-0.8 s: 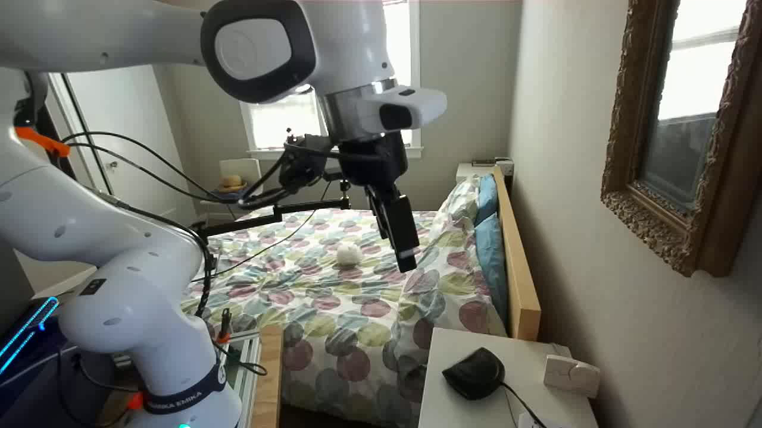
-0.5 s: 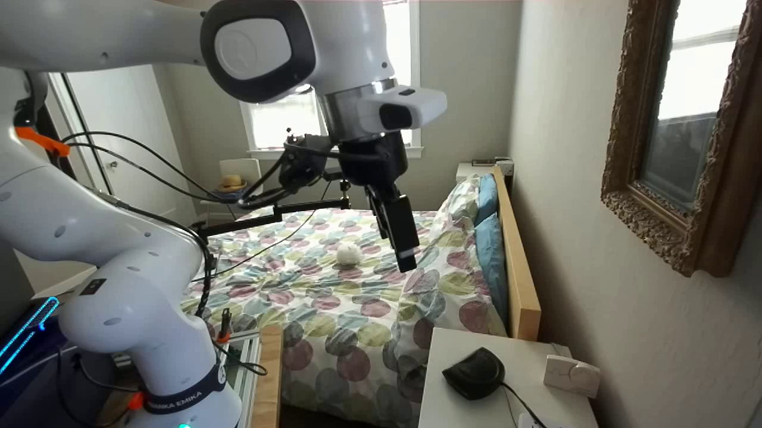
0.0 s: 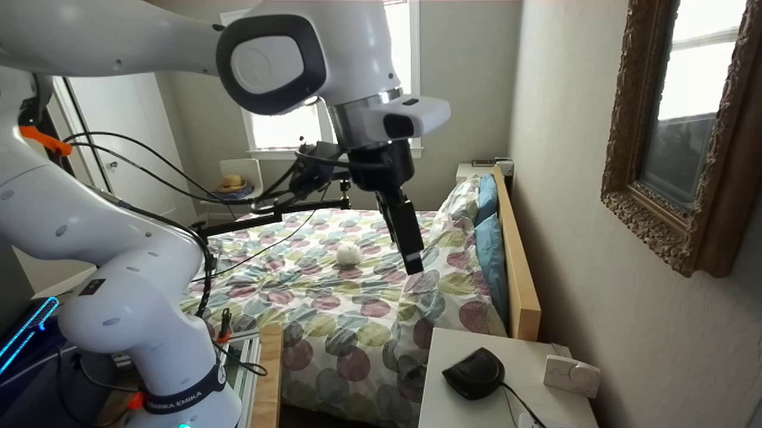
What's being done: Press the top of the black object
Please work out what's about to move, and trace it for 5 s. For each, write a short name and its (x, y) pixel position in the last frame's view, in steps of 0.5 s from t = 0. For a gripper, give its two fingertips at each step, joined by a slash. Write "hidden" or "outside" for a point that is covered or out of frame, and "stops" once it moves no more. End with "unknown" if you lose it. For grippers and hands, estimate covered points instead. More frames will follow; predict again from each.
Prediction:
gripper: (416, 273)/(401, 243) (433, 293)/(427, 268) (440, 313)/(444, 291) (450, 320)/(463, 300) (453, 324)/(467, 304) (448, 340)/(463, 327) (463, 344)/(467, 340) (470, 349)/(470, 349) (469, 355)/(470, 355) (470, 357)/(471, 357) (471, 349)/(471, 348)

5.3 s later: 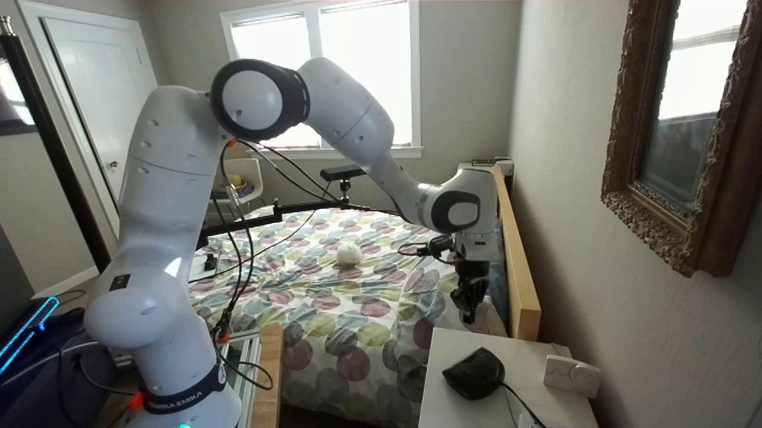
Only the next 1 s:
gripper: (469, 323)/(471, 322) (446, 297)/(458, 293) (442, 283)/(449, 275)

